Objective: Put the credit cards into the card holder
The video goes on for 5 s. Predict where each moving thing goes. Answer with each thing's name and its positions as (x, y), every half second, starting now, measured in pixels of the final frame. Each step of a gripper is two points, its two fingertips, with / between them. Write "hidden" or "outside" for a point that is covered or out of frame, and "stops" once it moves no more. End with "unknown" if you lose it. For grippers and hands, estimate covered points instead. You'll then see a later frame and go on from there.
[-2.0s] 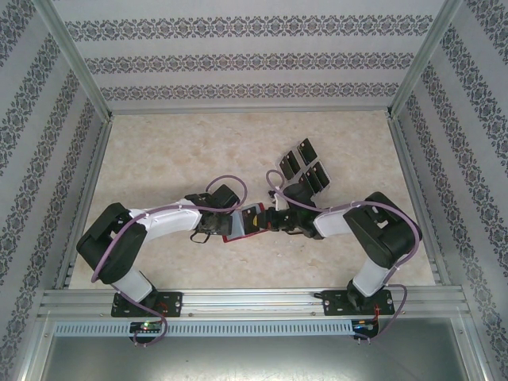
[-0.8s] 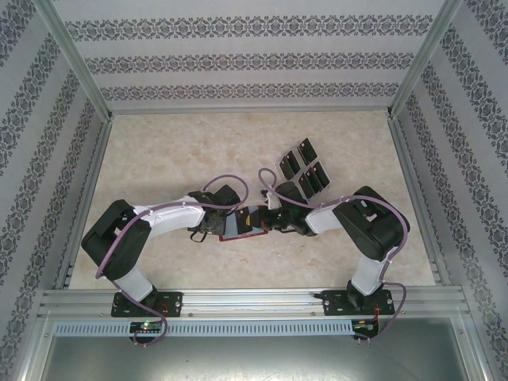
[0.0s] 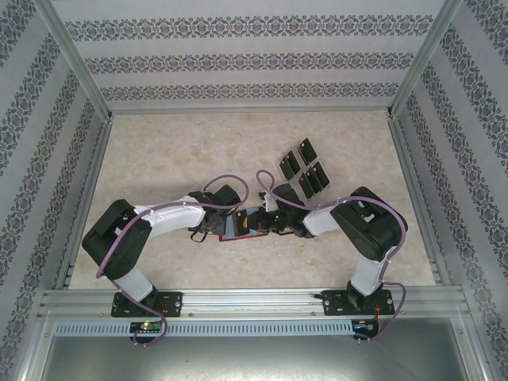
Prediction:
black credit card: (241, 222) (242, 223) (242, 225) (243, 226) (243, 227) (243, 226) (243, 226) (243, 226) (239, 227) (235, 229) (233, 229)
robot's left gripper: (198, 225)/(216, 227) (199, 225)/(216, 227) (199, 225)/(217, 227) (199, 225)/(217, 227) (206, 218)/(224, 220) (226, 213)/(244, 215) (232, 218)/(250, 220) (232, 218)/(250, 220) (231, 219)/(249, 221) (223, 221)/(241, 224) (220, 221)/(238, 224)
robot's right gripper: (245, 225)/(245, 225) (242, 224)/(247, 226) (241, 225)/(252, 227) (237, 229)/(250, 230) (254, 218)/(257, 218) (260, 229)/(261, 229) stops

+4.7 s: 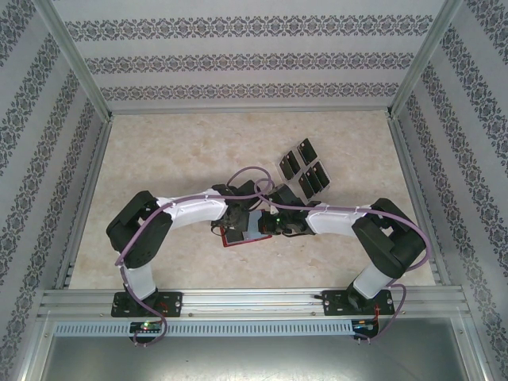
robot's left gripper: (221, 221)/(239, 224) (219, 218)/(238, 221) (205, 218)/(225, 219) (204, 225)/(223, 226) (204, 226)/(224, 226) (205, 226)/(225, 225) (200, 222)/(219, 219) (198, 220)/(218, 216) (195, 215)/(214, 209) (204, 219)/(224, 214) (204, 225)/(225, 225)
robot's right gripper: (260, 228)/(261, 228) (260, 227)/(262, 228) (256, 221)/(265, 222) (260, 232)/(267, 233) (261, 234)/(266, 234) (261, 233)/(264, 233) (257, 229)/(257, 229) (237, 231)/(238, 231) (221, 238)/(235, 237) (252, 199)/(267, 201) (290, 187)/(303, 185)

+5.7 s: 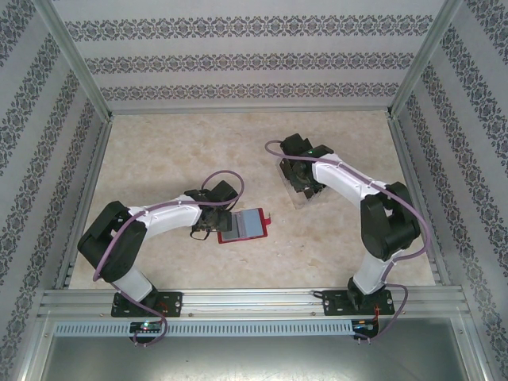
black credit card: (306, 187) (306, 187) (306, 186) (307, 183) (287, 194) (267, 206) (248, 216) (247, 216) (247, 218) stops
robot's right gripper: (303, 184)/(313, 181) (305, 186)/(311, 184) (306, 186)/(308, 185) (304, 184)/(305, 184) (294, 171)/(295, 170) (257, 210)/(258, 210) (251, 216)/(252, 216) (250, 216)/(251, 216) (251, 218)/(251, 218) stops

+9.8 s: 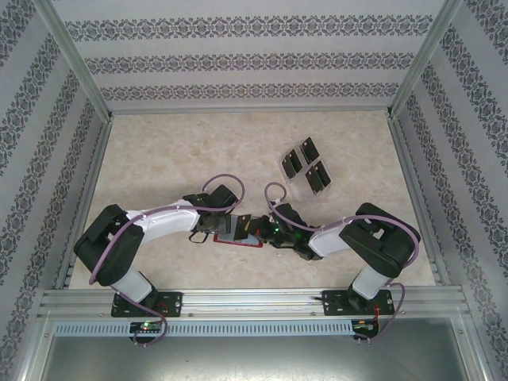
black credit card: (242, 227) (241, 228) (240, 229) (239, 230) (237, 230) (237, 230) (234, 230) (231, 230) stops
robot's left gripper: (203, 225)/(223, 226) (203, 225)/(223, 226) (203, 225)/(223, 226) (201, 225)/(222, 226) (200, 222)/(221, 223) (217, 220)/(237, 222) (225, 225)/(245, 227) (225, 225)/(245, 228) (216, 225)/(236, 229) (210, 224)/(230, 228) (202, 215)/(224, 216)
robot's right gripper: (246, 228)/(247, 228) (246, 228)/(246, 229) (243, 230)/(244, 230) (239, 226)/(248, 232) (254, 225)/(257, 227) (257, 229)/(257, 229) (257, 232)/(257, 233) (257, 233)/(258, 233) (257, 232)/(257, 233) (257, 232)/(257, 233) (257, 224)/(257, 224)

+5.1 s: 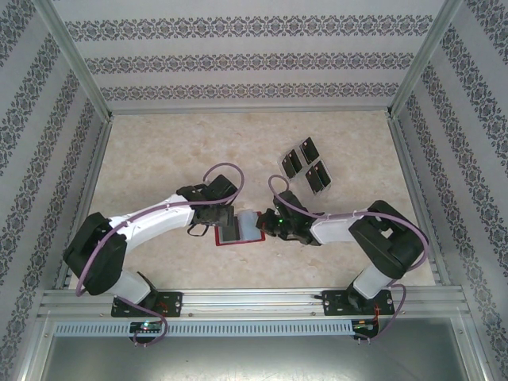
robot's left gripper: (205, 216)/(226, 217) (214, 221)/(234, 222) (218, 224)/(238, 225) (219, 224)/(239, 225) (214, 226)/(234, 227) (210, 226)/(230, 227) (210, 216)/(231, 216) (194, 231)/(215, 230) (192, 237)/(213, 236) (192, 237)/(213, 236) (190, 232)/(211, 229)
robot's right gripper: (257, 224)/(258, 224) (258, 224)/(258, 225) (255, 229)/(255, 229) (255, 229)/(255, 229) (255, 229)/(255, 229) (255, 228)/(255, 229) (251, 224)/(252, 224) (252, 221)/(259, 222) (249, 227)/(257, 228) (240, 229)/(247, 230) (231, 228)/(239, 229)

